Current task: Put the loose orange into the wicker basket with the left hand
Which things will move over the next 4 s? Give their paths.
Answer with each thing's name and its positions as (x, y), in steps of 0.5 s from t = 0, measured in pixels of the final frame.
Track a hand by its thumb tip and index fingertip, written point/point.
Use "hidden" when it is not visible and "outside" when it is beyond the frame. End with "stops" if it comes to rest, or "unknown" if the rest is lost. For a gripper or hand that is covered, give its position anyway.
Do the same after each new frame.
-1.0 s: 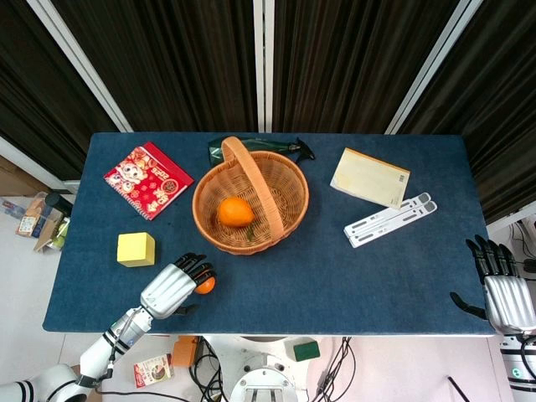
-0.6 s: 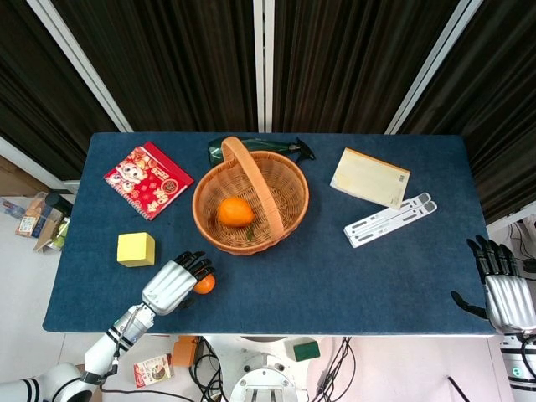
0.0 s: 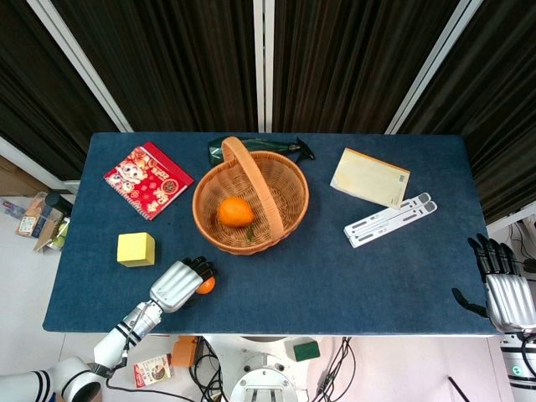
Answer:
small orange: (204, 283) (203, 286) (181, 267) (202, 224) (226, 206) (244, 195) (264, 183) (283, 195) (272, 204)
left robot hand: (197, 300)/(215, 271) (197, 300)/(214, 274) (182, 281)/(192, 255) (204, 240)/(213, 212) (228, 219)/(236, 193) (241, 210)/(249, 184) (243, 207)/(248, 176) (218, 220)/(228, 182) (130, 257)/(136, 219)

